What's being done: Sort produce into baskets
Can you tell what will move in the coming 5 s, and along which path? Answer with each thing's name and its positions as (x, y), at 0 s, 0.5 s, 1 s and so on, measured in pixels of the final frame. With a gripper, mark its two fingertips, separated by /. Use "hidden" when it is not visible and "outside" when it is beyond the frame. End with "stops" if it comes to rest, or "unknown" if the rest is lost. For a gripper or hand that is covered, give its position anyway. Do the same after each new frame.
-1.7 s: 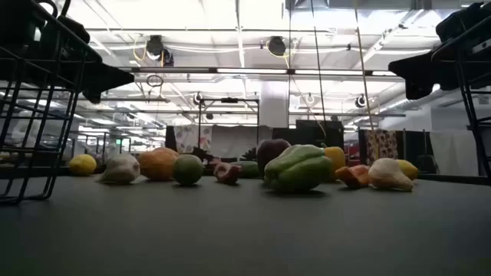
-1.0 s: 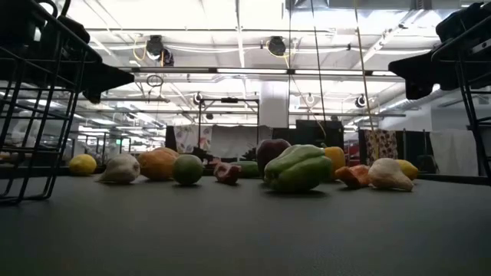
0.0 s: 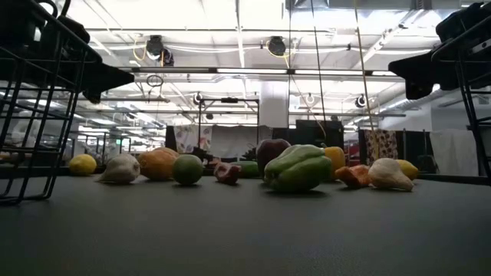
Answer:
left gripper: (134, 79)/(134, 76) (134, 79)/(134, 76) (134, 79)/(134, 76) (134, 79)/(134, 76) (134, 79)/(134, 76) (134, 79)/(134, 76) (134, 78)/(134, 75) (134, 73)/(134, 70) outside outside (188, 13)/(189, 9)
right gripper: (389, 68)/(389, 64) (389, 68)/(389, 64) (389, 68)/(389, 64) (389, 68)/(389, 64) (389, 68)/(389, 64) (389, 68)/(389, 64) (389, 68)/(389, 64) (389, 68)/(389, 64) (389, 68)/(389, 64) (387, 69)/(387, 65) (383, 32)/(384, 28)

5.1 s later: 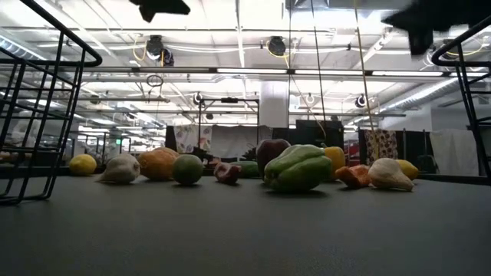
wrinkled orange fruit: (160, 164) (160, 164) (160, 164) (160, 164) (160, 164) (159, 164) (159, 165) (161, 157) (168, 137) (176, 117) (178, 68)
left gripper: (188, 13)/(189, 9) (189, 15)/(191, 11) (189, 28)/(192, 25) (172, 68)/(177, 66) (158, 107)/(169, 106) (153, 130)/(172, 132) (147, 147)/(169, 156) (146, 152)/(169, 164) (156, 136)/(175, 145) (165, 120)/(181, 126) (170, 72)/(186, 74)
right gripper: (382, 22)/(383, 19) (342, 27)/(343, 20) (319, 63)/(316, 56) (297, 72)/(294, 68) (283, 69)/(280, 66) (281, 66)/(278, 62) (282, 68)/(279, 62) (283, 68)/(279, 61) (283, 68)/(280, 61) (283, 68)/(280, 61) (277, 69)/(274, 63)

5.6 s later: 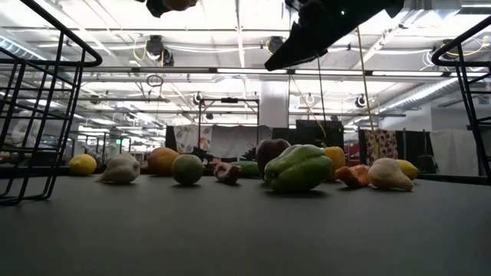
wrinkled orange fruit: (179, 1) (185, 4) (192, 6) (198, 9) (194, 12) (189, 18) (190, 19) (194, 24) (240, 17) (305, 2) hidden
left gripper: (175, 5)/(192, 0) (184, 14)/(199, 0) (193, 24)/(206, 0) (202, 33)/(213, 0) (202, 37)/(211, 0) (199, 42)/(206, 0) (197, 40)/(204, 0) (190, 31)/(190, 0) (188, 33)/(184, 5) (189, 42)/(185, 14) (190, 45)/(186, 17)
right gripper: (269, 71)/(265, 65) (257, 47)/(253, 43) (246, 24)/(242, 22) (234, 0)/(230, 0) (201, 21)/(201, 13) (189, 20)/(188, 15) (189, 20)/(188, 16) (193, 26)/(190, 22) outside outside outside

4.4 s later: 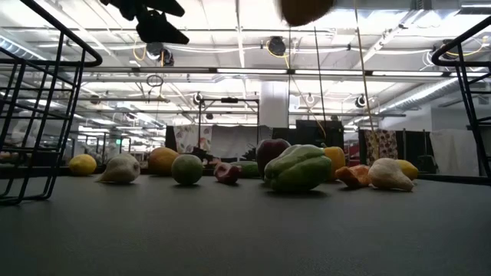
left gripper: (189, 41)/(184, 13) (190, 44)/(186, 16) (194, 51)/(191, 24) (203, 52)/(204, 25) (208, 50)/(210, 22) (208, 60)/(214, 42) (214, 71)/(225, 63) (246, 82)/(261, 73) (277, 109)/(290, 104) (278, 128)/(287, 125) (279, 139)/(284, 138)
right gripper: outside outside outside outside outside outside (350, 25)/(344, 21) (338, 31)/(331, 27) stops

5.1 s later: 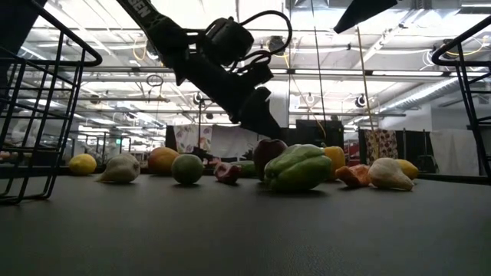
dark red apple: (271, 159) (262, 159) (263, 160) (262, 161) (260, 161) (261, 161) (262, 160) (262, 160) (260, 160) (257, 159) (254, 157)
left gripper: (279, 139)/(284, 138) (277, 140)/(281, 139) (280, 134)/(285, 132) (277, 127)/(282, 125) (269, 127)/(273, 124) (267, 133)/(270, 131) (265, 139)/(267, 137) (265, 140)/(267, 138) (265, 140)/(267, 139) (262, 140)/(265, 138) (260, 139)/(263, 136)
right gripper: (338, 33)/(334, 29) (338, 33)/(334, 29) (338, 33)/(334, 30) (342, 37)/(339, 33) (348, 42)/(345, 38) (348, 42)/(345, 38) (348, 41)/(345, 38) (348, 41)/(345, 38) (348, 41)/(345, 38) (348, 41)/(345, 38) (346, 39)/(343, 35)

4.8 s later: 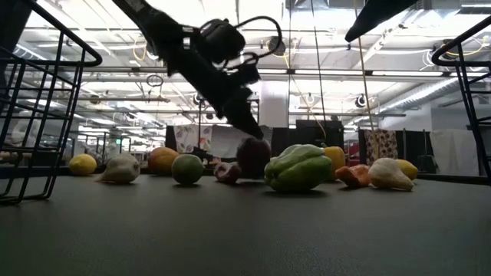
right gripper: (348, 41)/(345, 38) (342, 35)/(340, 29) (336, 28)/(334, 20) (331, 23)/(330, 14) (328, 21)/(327, 12) (328, 21)/(327, 12) (324, 22)/(325, 10) (313, 36)/(318, 22) (285, 100)/(304, 90) (287, 148)/(319, 150) (283, 163)/(319, 170)

